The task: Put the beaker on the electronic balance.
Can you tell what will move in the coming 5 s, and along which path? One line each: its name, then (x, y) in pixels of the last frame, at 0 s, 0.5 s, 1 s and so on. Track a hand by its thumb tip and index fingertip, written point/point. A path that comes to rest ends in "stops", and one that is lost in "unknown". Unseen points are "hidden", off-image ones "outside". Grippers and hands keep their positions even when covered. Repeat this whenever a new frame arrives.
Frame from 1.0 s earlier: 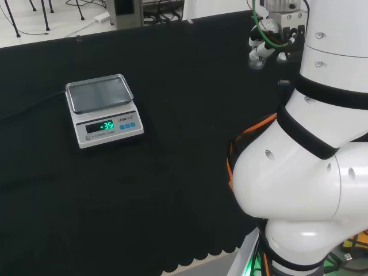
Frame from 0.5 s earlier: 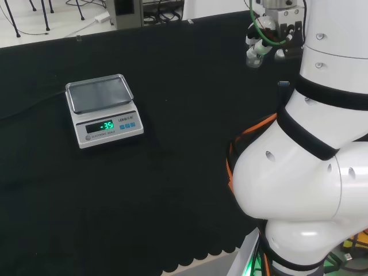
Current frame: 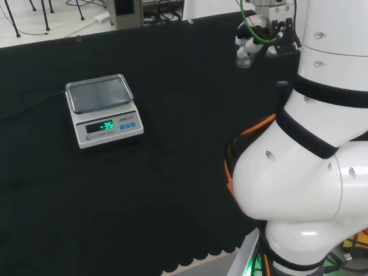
clear glass beaker: (245, 54) (230, 55) (212, 54) (192, 54) (169, 55) (145, 57) (125, 61) (111, 68) (102, 74) (98, 78) (100, 82)
white five-fingered robot hand: (240, 55)/(240, 44) (226, 55)/(224, 44) (209, 55)/(205, 44) (188, 55)/(184, 44) (166, 56)/(160, 46) (143, 59)/(136, 48) (123, 63)/(115, 53) (109, 70)/(101, 60) (100, 76)/(92, 66) (97, 81)/(89, 71) (99, 84)/(90, 75)

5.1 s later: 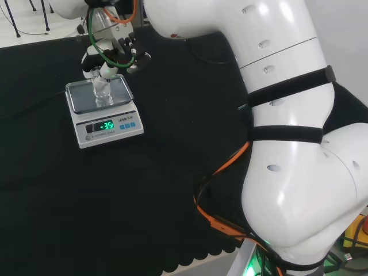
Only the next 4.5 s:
white five-fingered robot hand: (99, 85)/(91, 75) (101, 85)/(93, 75) (99, 83)/(92, 75) (99, 84)/(92, 76) (99, 85)/(90, 74) (100, 87)/(86, 71) (102, 89)/(83, 67) (100, 84)/(80, 56) (99, 60)/(81, 30) (101, 38)/(83, 10)

